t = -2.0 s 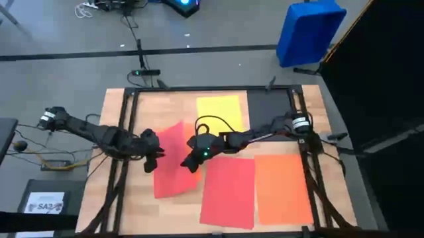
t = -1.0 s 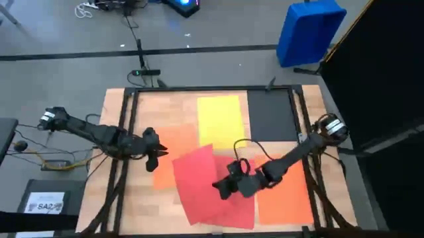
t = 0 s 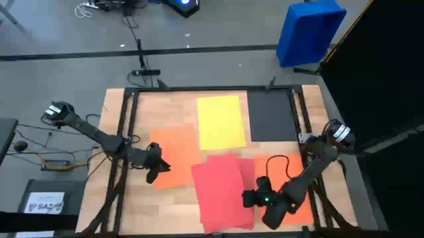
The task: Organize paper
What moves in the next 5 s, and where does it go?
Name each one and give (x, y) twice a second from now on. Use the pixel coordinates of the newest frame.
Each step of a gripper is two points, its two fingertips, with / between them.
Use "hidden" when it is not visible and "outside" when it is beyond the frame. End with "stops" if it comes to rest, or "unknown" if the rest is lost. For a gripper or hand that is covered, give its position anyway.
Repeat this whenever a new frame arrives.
orange-topped paper stack: (175, 156) (175, 156) (175, 156) (173, 157) (168, 158) (162, 160) (160, 161) stops
robot's left gripper: (170, 168)/(170, 170) (171, 168)/(171, 171) (171, 168)/(171, 171) (172, 169)/(172, 171) (167, 171)/(167, 172) (159, 177)/(159, 177) (161, 172)/(161, 172) (183, 180)/(183, 180) (192, 179)/(192, 179) (193, 176)/(193, 176) (195, 171)/(195, 171)
robot's right gripper: (243, 196)/(243, 196) (242, 187)/(242, 187) (246, 190)/(246, 190) (247, 193)/(251, 191) (245, 182)/(251, 177) (244, 179)/(249, 174) (248, 179)/(251, 172) (255, 180)/(255, 179) (253, 176)/(253, 175) (248, 169)/(248, 169) (247, 166)/(247, 166)

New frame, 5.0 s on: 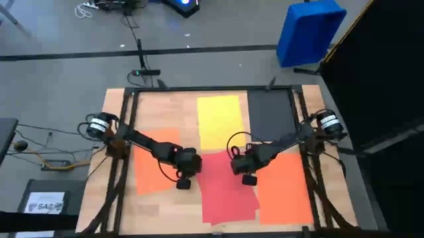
robot's left gripper: (195, 171)/(195, 171) (195, 169)/(195, 170) (196, 168)/(196, 168) (194, 165)/(194, 165) (199, 154)/(199, 154) (216, 152)/(216, 152) (225, 150)/(225, 150) (225, 151)/(225, 151) (225, 154)/(225, 154) (228, 156)/(228, 156) (230, 148)/(230, 148)
robot's right gripper: (247, 166)/(247, 166) (248, 166)/(248, 166) (247, 166)/(247, 166) (246, 166)/(246, 166) (241, 176)/(241, 176) (240, 211)/(240, 211) (245, 223)/(245, 223) (248, 223)/(248, 223) (248, 219)/(248, 219) stops

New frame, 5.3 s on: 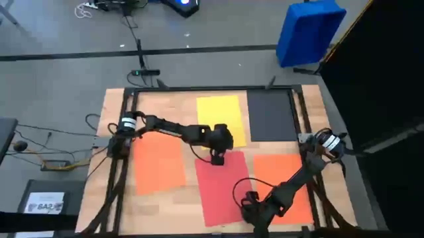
robot's left gripper: (229, 146)/(229, 146) (229, 145)/(229, 145) (227, 150)/(227, 150) (229, 154)/(229, 154) (230, 155)/(230, 155) (230, 153)/(230, 153) (233, 151)/(233, 151) (222, 148)/(222, 148) (197, 173)/(197, 173) stops
robot's right gripper: (246, 220)/(246, 220) (246, 220)/(246, 220) (246, 219)/(246, 219) (245, 219)/(245, 219) (245, 220)/(245, 220) (246, 221)/(246, 221) (246, 223)/(246, 223) (243, 203)/(243, 203) (251, 170)/(251, 170) stops

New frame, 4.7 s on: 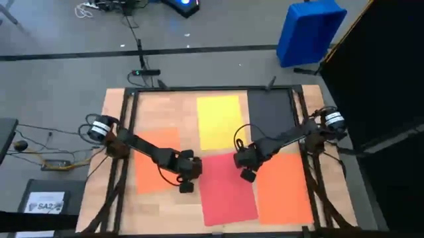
robot's left gripper: (195, 175)/(195, 175) (197, 172)/(197, 172) (201, 170)/(201, 170) (200, 171)/(200, 171) (195, 167)/(195, 167) (176, 160)/(176, 160) (171, 162)/(171, 162) (183, 165)/(183, 165) (196, 164)/(196, 164) (195, 169)/(195, 169) (155, 153)/(155, 153)
robot's right gripper: (251, 166)/(251, 166) (249, 168)/(249, 168) (249, 170)/(249, 170) (252, 170)/(252, 170) (254, 167)/(254, 167) (220, 165)/(220, 165) (206, 159)/(206, 159) (201, 150)/(201, 150) (202, 153)/(202, 153) (202, 151)/(202, 151) (196, 167)/(196, 167)

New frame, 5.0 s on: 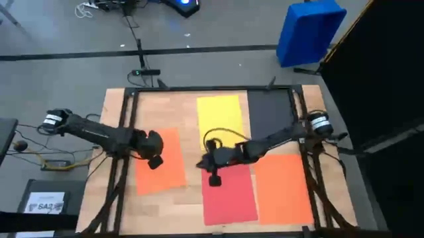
orange-topped paper stack: (159, 160) (162, 160) (165, 160) (167, 161) (167, 161) (167, 161) (166, 160) (168, 161) (174, 160) (180, 160) (180, 160)
robot's left gripper: (155, 153)/(155, 153) (159, 164)/(159, 164) (172, 172)/(172, 172) (173, 170)/(173, 170) (174, 170)/(174, 170) (174, 170)/(174, 170) (174, 171)/(174, 171) (174, 171)/(174, 171) (185, 172)/(185, 172) (196, 172)/(196, 172) (196, 172)/(197, 172)
robot's right gripper: (196, 167)/(196, 167) (190, 184)/(189, 179) (191, 186)/(189, 176) (193, 189)/(190, 179) (193, 184)/(191, 174) (191, 175)/(190, 165) (190, 170)/(188, 162) (189, 176)/(186, 170) (189, 176)/(189, 176) stops

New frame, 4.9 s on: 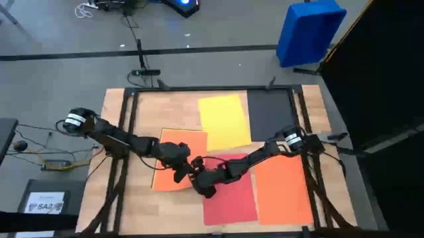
robot's left gripper: (196, 172)/(196, 172) (197, 172)/(197, 172) (187, 183)/(187, 183) (180, 173)/(180, 173) (182, 184)/(182, 184) (180, 180)/(180, 180) (180, 182)/(180, 186) (177, 180)/(178, 187) (177, 180)/(177, 183) stops

